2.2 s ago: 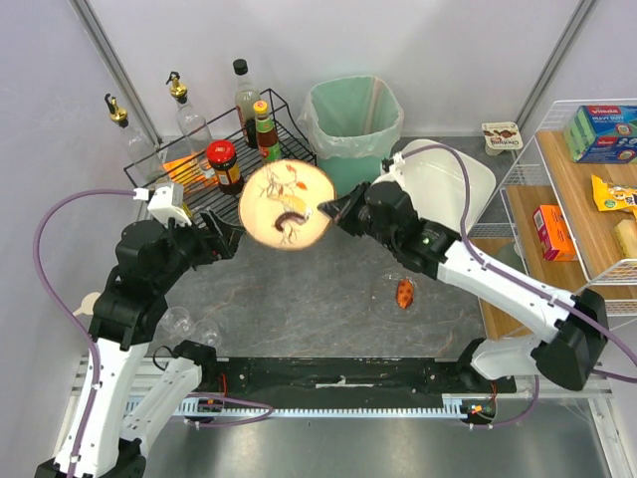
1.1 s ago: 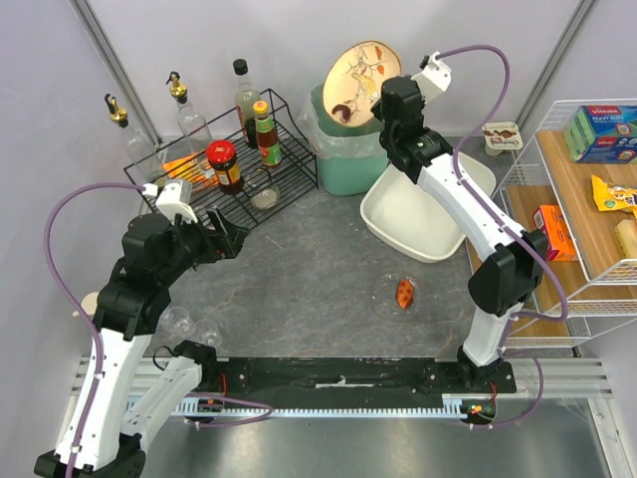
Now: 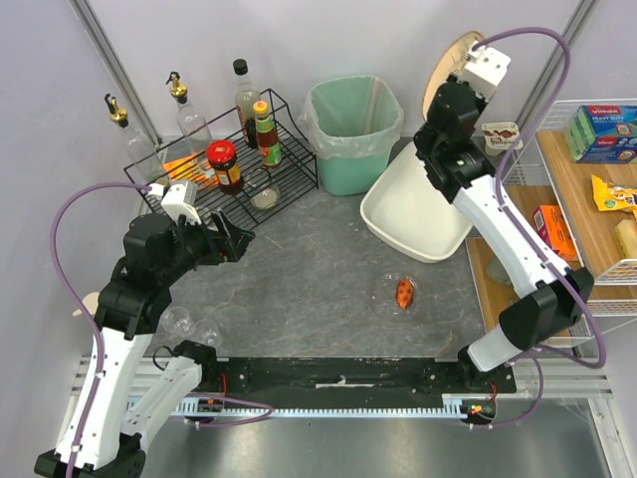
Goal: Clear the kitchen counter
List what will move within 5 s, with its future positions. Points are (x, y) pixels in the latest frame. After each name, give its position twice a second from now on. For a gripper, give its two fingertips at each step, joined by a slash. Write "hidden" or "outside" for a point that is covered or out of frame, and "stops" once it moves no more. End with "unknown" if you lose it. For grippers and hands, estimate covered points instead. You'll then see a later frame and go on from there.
beige patterned plate: (453, 78) (427, 165) (425, 182) (424, 191) (424, 197) (426, 196) stops
robot's left gripper: (226, 234)/(253, 233) (228, 235)/(255, 235) (228, 235)/(255, 235) (229, 236)/(255, 235) (230, 238)/(256, 237) (229, 237)/(257, 237) (228, 239)/(257, 239) (232, 240)/(260, 241) (257, 247)/(281, 248) (314, 269)/(338, 271) (353, 284)/(372, 288)
robot's right gripper: (477, 89)/(477, 89) (452, 155)/(452, 155) (450, 176)/(450, 176) (441, 176)/(454, 183) (434, 185)/(447, 192) (412, 213)/(425, 217) (404, 225)/(412, 227) (413, 225)/(421, 227) (415, 220)/(431, 224) (399, 214)/(421, 219) (404, 231)/(427, 235)

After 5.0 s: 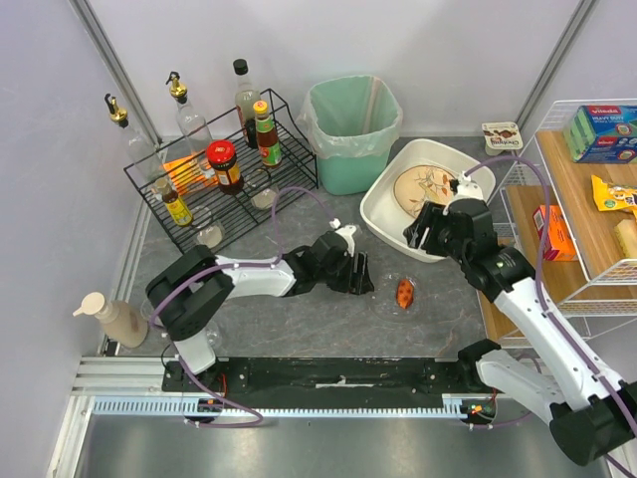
clear glass plate: (394, 296) (395, 297) (387, 295) (362, 278) (342, 257) (341, 232) (343, 190) (346, 148) (358, 96) (370, 79) (381, 72)
orange food scrap: (404, 293) (405, 297) (395, 299) (368, 282) (349, 264) (348, 242) (349, 200) (350, 158) (362, 104) (370, 97) hidden
robot's left gripper: (355, 284)/(373, 288) (374, 286)/(379, 287) (373, 286)/(373, 286) (334, 252)/(334, 252) (319, 241)/(319, 241) (313, 239)/(313, 239) (291, 208)/(313, 211) (233, 177)/(265, 180) (228, 181)/(260, 185) (216, 174)/(252, 179) (221, 174)/(257, 180)
robot's right gripper: (405, 232)/(427, 236) (405, 241)/(427, 245) (400, 244)/(425, 248) (376, 258)/(401, 260) (352, 237)/(367, 238) (350, 238)/(350, 238) (350, 218)/(350, 218) (364, 160)/(364, 160) (389, 91)/(389, 91) (406, 71)/(406, 71) (410, 64)/(410, 64)

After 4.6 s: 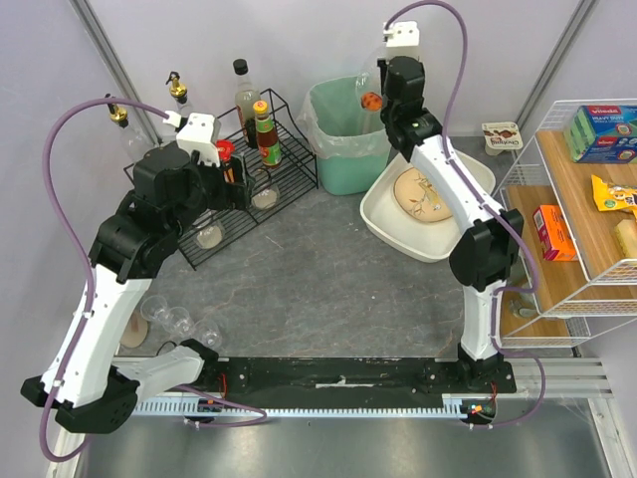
clear glass plate: (373, 78) (384, 70) (392, 65) (392, 64) (439, 149) (431, 172) (424, 189) stops
robot's left gripper: (216, 174)/(253, 179) (223, 174)/(259, 180) (225, 175)/(261, 181) (227, 175)/(263, 182) (234, 175)/(269, 183) (242, 176)/(275, 185) (242, 177)/(276, 185) (242, 177)/(276, 185) (243, 180)/(276, 189) (236, 219)/(268, 221) (224, 294)/(253, 291)
robot's right gripper: (403, 66)/(403, 66) (413, 62)/(413, 62) (408, 61)/(408, 61) (422, 66)/(422, 66) (477, 107)/(477, 107) (437, 176)/(437, 176) (448, 178)/(448, 178) (438, 184)/(452, 188) (436, 186)/(463, 193) (432, 168)/(463, 174) (387, 190)/(416, 191)

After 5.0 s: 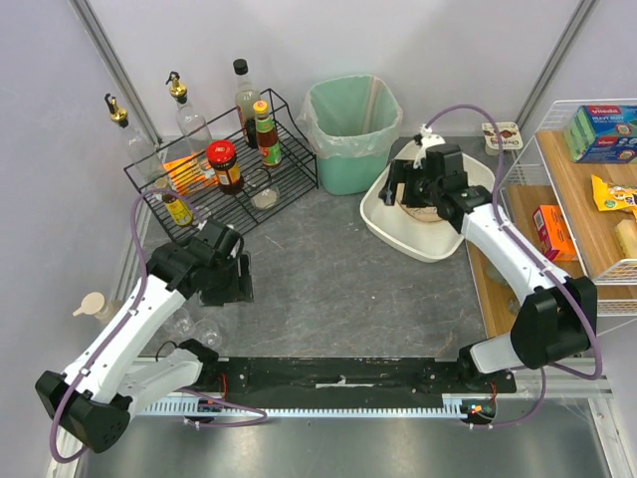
clear drinking glass: (206, 334) (206, 334) (206, 334) (206, 333) (206, 332) (215, 326) (238, 292) (283, 222) (302, 188) (303, 181) (301, 179)
robot's left gripper: (224, 303)/(251, 299) (214, 328)/(237, 319) (213, 331)/(236, 319) (213, 326)/(230, 313) (215, 319)/(227, 310) (220, 314)/(220, 314) (240, 280)/(240, 280) (285, 212)/(285, 212) (300, 183)/(300, 183) (297, 183)/(297, 183) (279, 179)/(299, 187)
robot's right gripper: (381, 195)/(409, 195) (354, 233)/(379, 232) (352, 232)/(376, 232) (354, 235)/(378, 235) (356, 236)/(380, 236) (358, 237)/(383, 237) (353, 237)/(377, 236) (310, 226)/(322, 225) (304, 194)/(300, 196) (307, 181)/(300, 184) (298, 181)/(297, 185)

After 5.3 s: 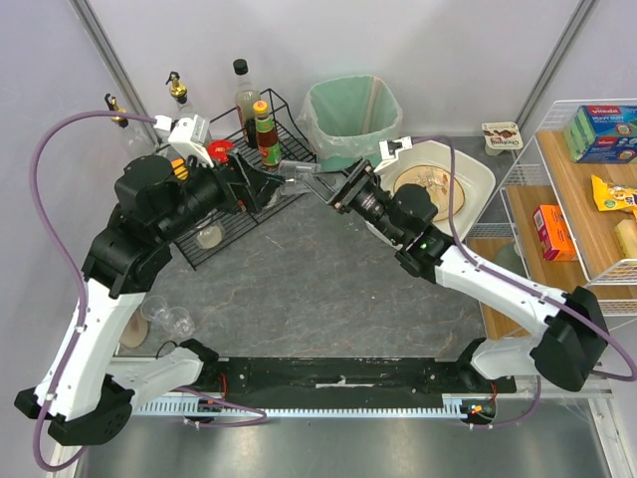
clear drinking glass: (300, 177) (372, 187) (387, 205) (384, 214) stops
robot's left gripper: (250, 175)/(282, 177) (246, 182)/(279, 186) (254, 193)/(287, 197) (256, 202)/(289, 206) (251, 212)/(285, 214) (229, 257)/(263, 253) (199, 293)/(229, 275) (181, 310)/(204, 289) (173, 319)/(186, 299) (181, 316)/(186, 304) (184, 309)/(184, 309)
robot's right gripper: (301, 175)/(308, 179) (363, 179)/(383, 183) (386, 203)/(404, 205) (383, 217)/(400, 218) (374, 210)/(403, 211) (384, 187)/(418, 191) (384, 200)/(417, 204) (386, 207)/(420, 211) (386, 211)/(419, 215) (386, 208)/(419, 212) (385, 205)/(419, 208)

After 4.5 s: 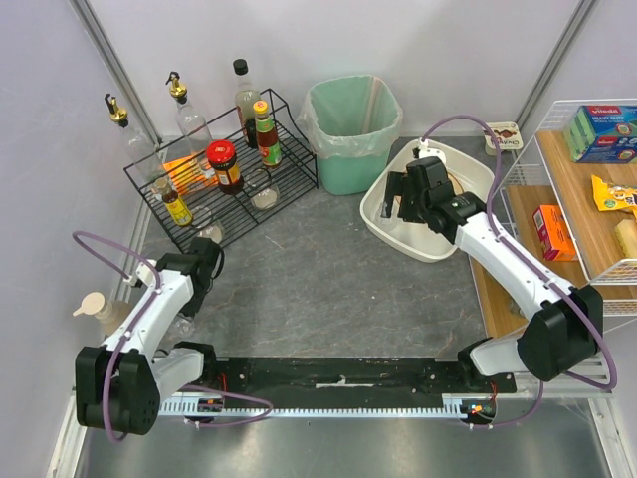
clear drinking glass: (178, 322) (185, 312) (202, 294) (238, 257) (266, 211) (271, 189) (282, 187) (281, 189) (291, 189) (345, 198) (407, 211)
robot's left gripper: (181, 316)/(186, 304) (184, 308)/(184, 308) (197, 283)/(197, 283) (241, 247)/(241, 247) (273, 201)/(273, 201) (273, 190)/(273, 190) (286, 191)/(286, 191) (284, 193)/(284, 193) (249, 184)/(277, 198) (220, 201)/(256, 203) (229, 203)/(264, 208)
robot's right gripper: (386, 208)/(420, 212) (385, 205)/(419, 208) (377, 207)/(410, 209) (343, 218)/(372, 217) (292, 211)/(311, 209) (299, 190)/(295, 185) (291, 199)/(279, 194) (286, 193)/(280, 191) (285, 199)/(288, 199) (369, 193)/(388, 196) (407, 215)/(426, 216)

